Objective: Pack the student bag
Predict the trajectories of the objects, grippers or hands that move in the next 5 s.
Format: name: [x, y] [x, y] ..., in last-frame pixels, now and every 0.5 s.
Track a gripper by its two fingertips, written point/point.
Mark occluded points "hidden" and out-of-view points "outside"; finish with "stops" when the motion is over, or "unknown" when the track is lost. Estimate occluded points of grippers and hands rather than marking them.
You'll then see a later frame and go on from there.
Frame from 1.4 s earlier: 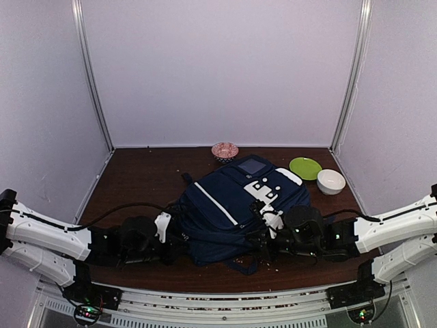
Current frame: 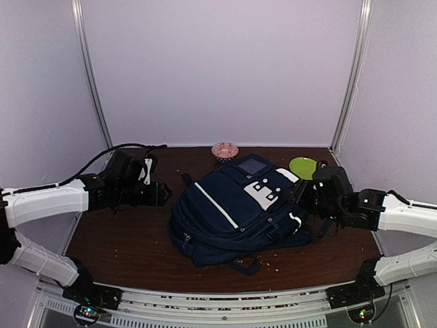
navy blue backpack: [239, 210] [239, 210] [238, 210] [220, 213] [188, 216] [177, 213] [172, 213] stops
left gripper: [171, 192]/[170, 196] [171, 204]/[170, 209] [175, 210]/[174, 215] [162, 215]/[161, 220] [131, 216]/[130, 220] [124, 201]/[123, 206] [117, 186]/[116, 192] [111, 170]/[109, 178] [105, 154]/[103, 164] stops
right gripper: [290, 192]/[291, 199] [292, 177]/[294, 182] [291, 177]/[293, 182] [269, 183]/[271, 189] [237, 184]/[238, 190] [242, 175]/[243, 179] [255, 164]/[256, 169] [273, 152]/[275, 160] [291, 140]/[295, 151] [313, 134]/[314, 149] [325, 144]/[322, 160]

